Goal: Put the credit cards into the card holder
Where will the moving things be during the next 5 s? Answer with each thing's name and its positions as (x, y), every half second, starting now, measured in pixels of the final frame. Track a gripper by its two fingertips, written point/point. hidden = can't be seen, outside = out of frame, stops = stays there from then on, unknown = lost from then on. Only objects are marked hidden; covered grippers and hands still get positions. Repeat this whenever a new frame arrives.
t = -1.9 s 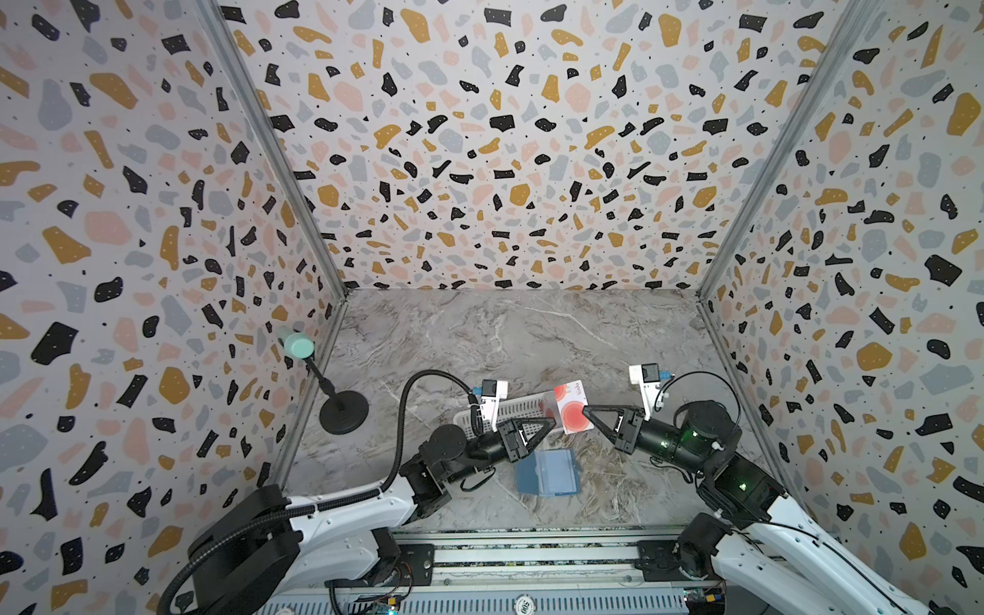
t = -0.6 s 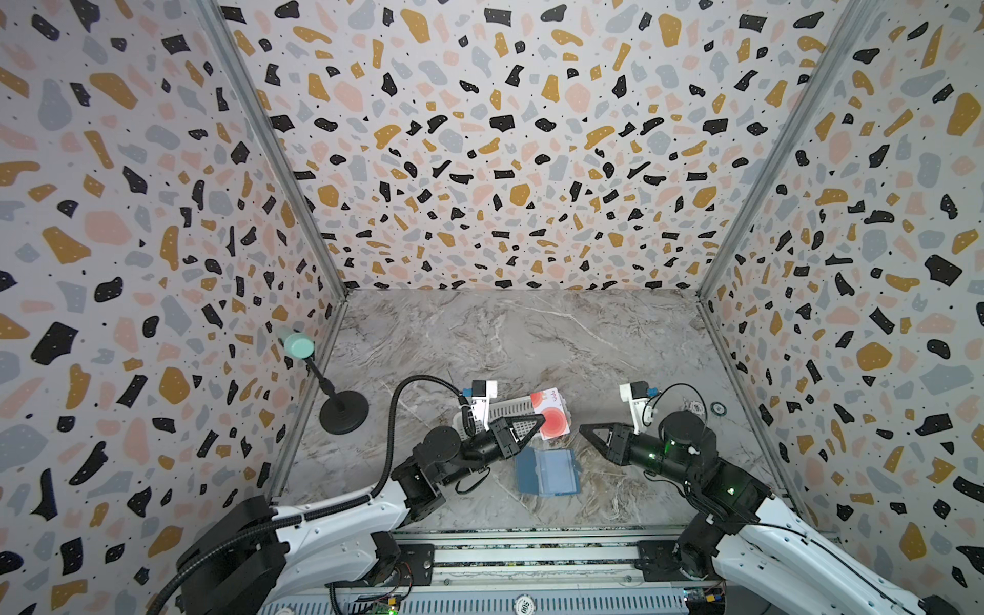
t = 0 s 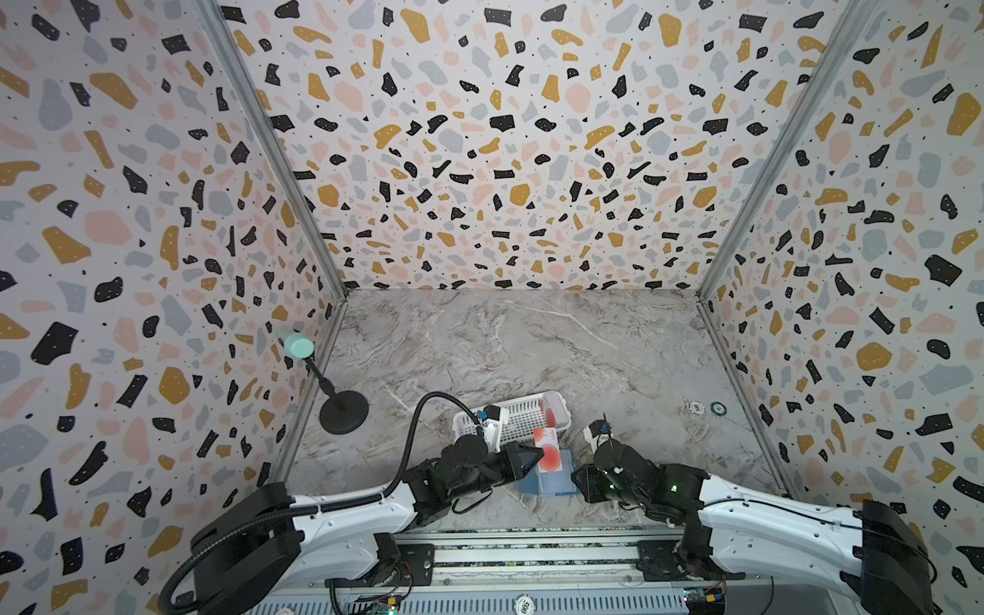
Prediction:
red and white credit card: (547, 449) (549, 459) (544, 468) (537, 470) (532, 470) (533, 472) (537, 472) stops
robot's left gripper: (543, 453)/(543, 453) (546, 464)/(546, 464) (540, 470)/(540, 470) (532, 471)/(533, 471) (528, 473)/(528, 473) (530, 475)/(530, 475) (533, 476)/(534, 475) (537, 475)/(538, 475) (526, 476)/(535, 473) (528, 475)/(537, 473) (533, 475)/(543, 472)

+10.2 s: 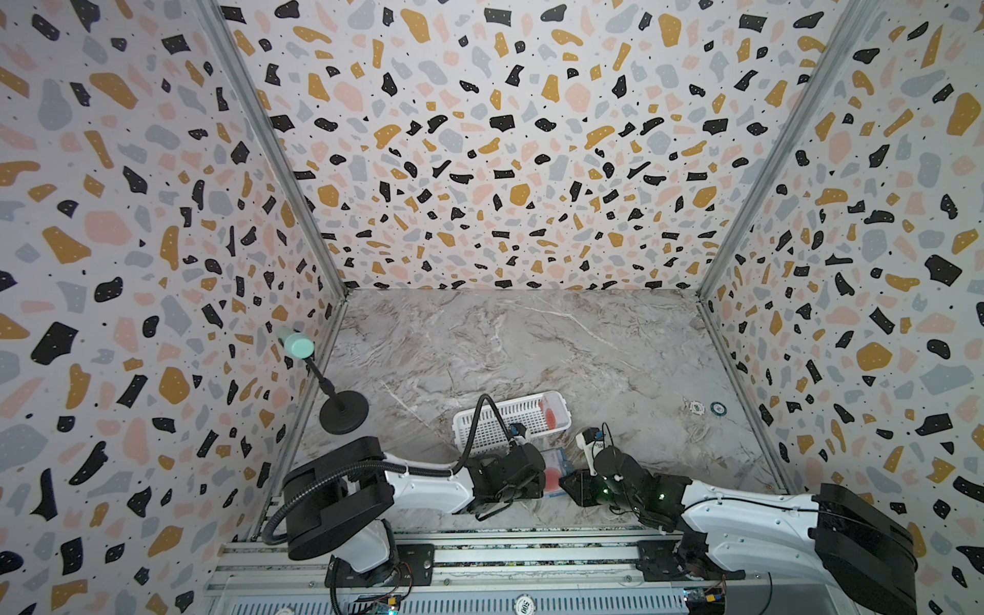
red and white credit card: (549, 472) (549, 472) (546, 471) (540, 471) (534, 474) (527, 476) stops
robot's left gripper: (538, 479)/(539, 479) (538, 479)/(539, 479) (539, 480)/(539, 480) (532, 480)/(532, 480) (507, 468)/(509, 467) (502, 466)/(506, 465) (514, 453)/(519, 452) (528, 420)/(534, 420) stops
robot's right gripper: (558, 480)/(564, 480) (556, 481)/(561, 481) (553, 481)/(557, 480) (539, 477)/(546, 475) (525, 479)/(537, 475) (518, 481)/(535, 474) (547, 442)/(566, 438) (559, 409)/(581, 406) (550, 414)/(572, 411) stops

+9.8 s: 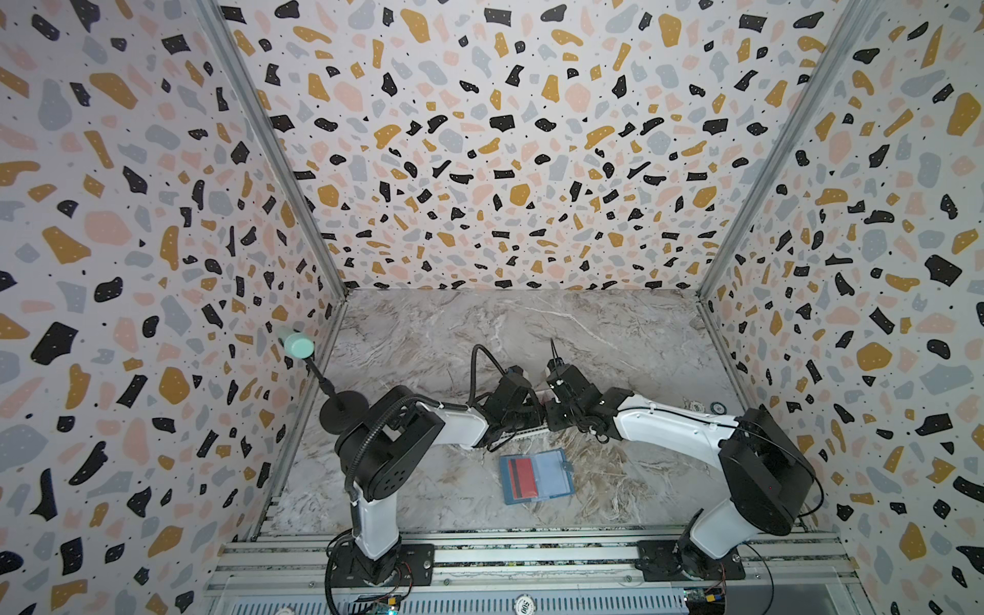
red and white credit card: (544, 407) (539, 405) (537, 403) (550, 392) (571, 389) (577, 396) (570, 407) (567, 415) (551, 421) (537, 434) (532, 450)
robot's left gripper: (539, 414)/(546, 413) (532, 417)/(539, 415) (532, 417)/(539, 415) (522, 418)/(530, 416) (526, 420)/(534, 419) (545, 423)/(549, 423) (555, 421)/(555, 421) (559, 420)/(558, 420) (550, 422)/(550, 422) (522, 446)/(522, 446) (519, 466)/(519, 465)
robot's right gripper: (552, 407)/(552, 407) (547, 409)/(548, 409) (546, 414)/(546, 414) (554, 394)/(554, 394) (578, 396)/(579, 396) (589, 405)/(589, 405) (583, 419)/(583, 419) (580, 427)/(580, 427) (582, 429)/(582, 428) (572, 465)/(578, 464) (569, 482)/(576, 481)

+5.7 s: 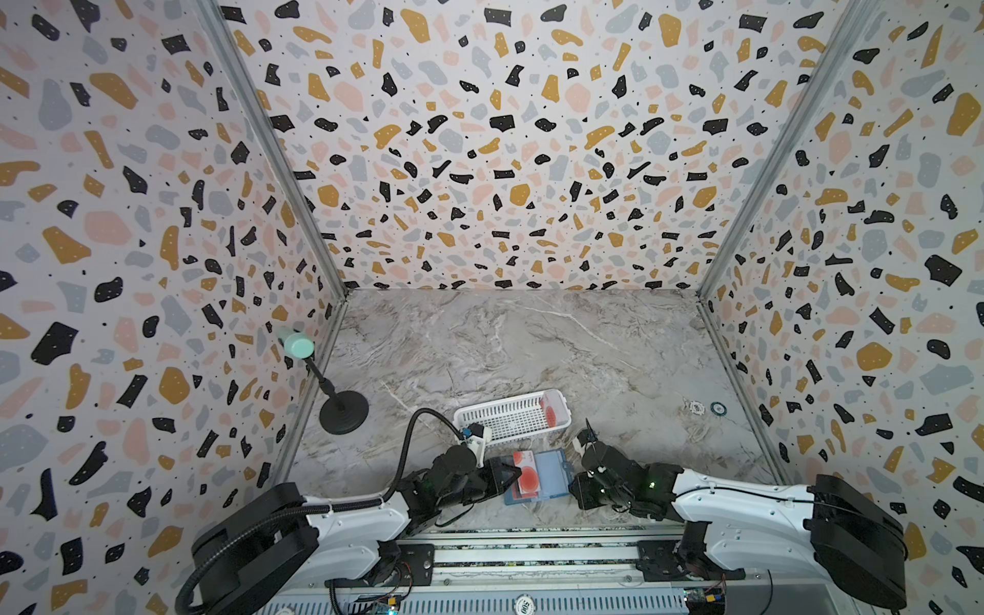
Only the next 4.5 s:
robot's left gripper: (520, 473)/(520, 473) (519, 477)/(520, 477) (521, 477)/(521, 476) (523, 479)/(523, 478) (525, 478)/(527, 477) stops

